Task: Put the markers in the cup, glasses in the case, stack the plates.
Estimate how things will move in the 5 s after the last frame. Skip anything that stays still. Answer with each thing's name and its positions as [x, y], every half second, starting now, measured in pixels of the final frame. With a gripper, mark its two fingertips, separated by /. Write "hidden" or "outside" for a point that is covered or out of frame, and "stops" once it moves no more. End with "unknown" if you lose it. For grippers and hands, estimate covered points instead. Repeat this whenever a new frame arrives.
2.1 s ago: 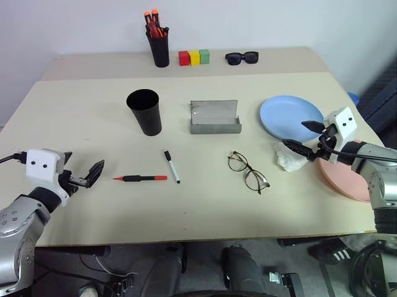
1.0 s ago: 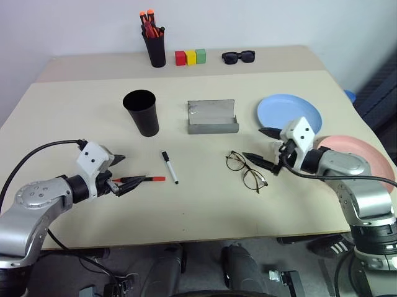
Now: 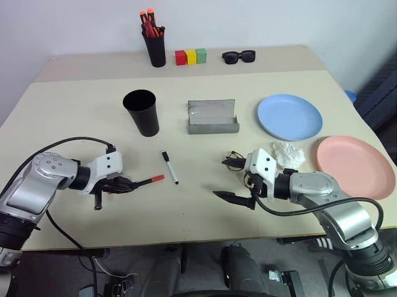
black and red marker: [137, 184] [138, 126] [139, 54] [134, 55] [135, 75] [135, 85] hidden hidden [140, 111] stops
white marker with black cap: [172, 166] [172, 166] [172, 166] [172, 166] [172, 166] [172, 166] [172, 166] [172, 166] [172, 166] [159, 166] [165, 123]
left gripper: [135, 183]/[135, 187] [136, 128]/[138, 131] [137, 58]/[141, 59] [132, 57]/[137, 58] [132, 75]/[137, 76] [126, 82]/[143, 86] [120, 80]/[153, 86] [133, 114]/[164, 118] [146, 148]/[174, 150] [157, 157]/[162, 157] [165, 105]/[170, 106]
right gripper: [221, 162]/[212, 192] [219, 137]/[205, 164] [217, 105]/[196, 128] [212, 98]/[190, 121] [211, 98]/[188, 121] [210, 99]/[188, 122] [209, 104]/[189, 126] [217, 116]/[201, 140] [225, 128]/[213, 155] [225, 137]/[215, 165] [224, 122]/[210, 147]

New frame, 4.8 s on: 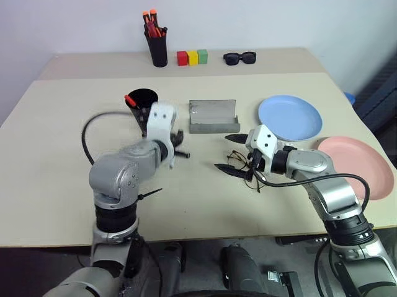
white marker with black cap: [174, 149] [145, 71] [133, 57] [134, 75] hidden [140, 119] [140, 119] [140, 119] hidden [140, 119] [140, 119]
gray glasses case: [214, 117] [214, 117] [214, 117] [214, 117] [214, 117] [214, 117] [214, 117] [206, 115] [210, 113] [194, 145] [193, 159]
left gripper: [175, 130]/[181, 130] [144, 57]/[149, 57] [130, 43]/[137, 44] [129, 60]/[140, 61] [124, 69]/[147, 71] [182, 95]/[206, 104] [202, 117]/[217, 133] [207, 128]/[211, 132] [205, 129]/[207, 133] [185, 157]/[187, 162] [188, 165]/[189, 179]
right gripper: [225, 137]/[214, 164] [223, 92]/[201, 114] [217, 83]/[192, 104] [212, 89]/[188, 110] [209, 94]/[186, 116] [229, 117]/[212, 143] [243, 134]/[228, 160] [248, 140]/[232, 165] [249, 143]/[234, 168] [255, 145]/[240, 169] [259, 148]/[244, 168]

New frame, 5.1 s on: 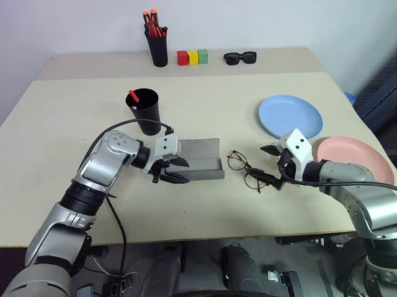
round-framed eyeglasses: [247, 171] [247, 171] [252, 168] [252, 163] [221, 163] [189, 167] [190, 169] stops
left gripper: [189, 165]/[190, 181] [182, 162]/[183, 178] [172, 173]/[176, 191] [171, 173]/[175, 189] [153, 166]/[161, 180] [140, 163]/[151, 176] [161, 148]/[163, 150] [189, 129]/[190, 131] [191, 137]/[192, 139] [189, 140]/[190, 142] [181, 135]/[183, 137]
right gripper: [260, 148]/[244, 168] [262, 153]/[246, 171] [252, 161]/[249, 166] [249, 159]/[247, 163] [219, 160]/[218, 163] [187, 164]/[186, 168] [195, 135]/[194, 160] [228, 150]/[223, 177] [233, 153]/[226, 179] [238, 150]/[229, 173] [238, 152]/[228, 174]

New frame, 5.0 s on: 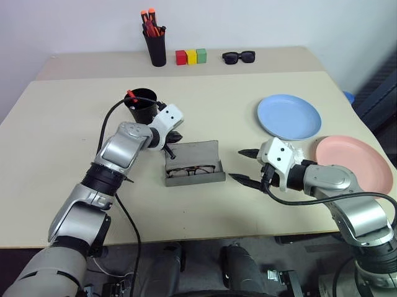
gray glasses case: [194, 163] [195, 170] [197, 177] stops
blue plate: [290, 118] [290, 118] [290, 118] [290, 118] [290, 118] [289, 115] [342, 97] [370, 162] [359, 165] stops
crumpled white tissue: [290, 155] [290, 155] [290, 155] [290, 155] [290, 155] [290, 155] [290, 155] [290, 155] [290, 155] [293, 154] [305, 145]
left gripper: [181, 135]/[183, 137] [186, 145]/[188, 147] [189, 168]/[191, 171] [194, 166]/[195, 169] [202, 155]/[203, 158] [203, 160]/[205, 163] [213, 152]/[215, 155] [229, 158]/[230, 161] [230, 163]/[231, 166] [224, 161]/[225, 164] [224, 161]/[225, 164]
right gripper: [238, 152]/[228, 174] [238, 153]/[228, 174] [238, 152]/[228, 173] [255, 140]/[248, 156] [273, 126]/[270, 135] [269, 123]/[267, 129] [315, 113]/[311, 118] [343, 170]/[340, 174] [340, 171]/[321, 178] [309, 162]/[300, 168] [308, 153]/[302, 157]

